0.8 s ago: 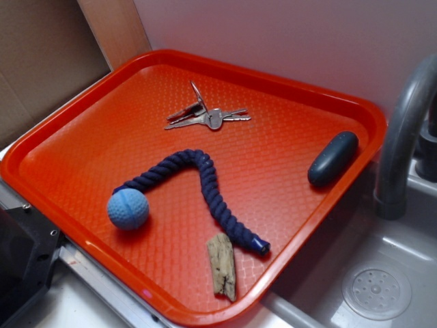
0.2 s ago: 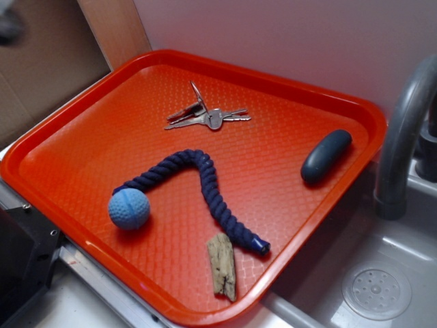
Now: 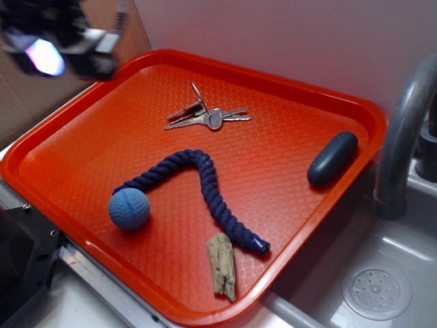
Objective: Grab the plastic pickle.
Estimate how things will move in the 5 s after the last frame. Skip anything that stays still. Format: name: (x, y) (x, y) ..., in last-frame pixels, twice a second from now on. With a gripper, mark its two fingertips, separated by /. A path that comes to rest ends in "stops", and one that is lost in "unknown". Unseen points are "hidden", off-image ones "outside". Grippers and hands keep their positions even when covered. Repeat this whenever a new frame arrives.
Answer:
dark green plastic pickle: (333, 159) (329, 157) (327, 157) (329, 157) (329, 157) (326, 155) (323, 153) (319, 151) (306, 146) (283, 132) (257, 96)
robot's right gripper: (34, 53)/(77, 59) (169, 118)/(212, 114) (254, 126)/(303, 130) (276, 123)/(326, 131) (275, 115)/(325, 124) (276, 115)/(326, 124) (310, 139)/(361, 152) (316, 142)/(367, 159) (281, 142)/(326, 165) (283, 144)/(315, 161) (266, 120)/(297, 134)

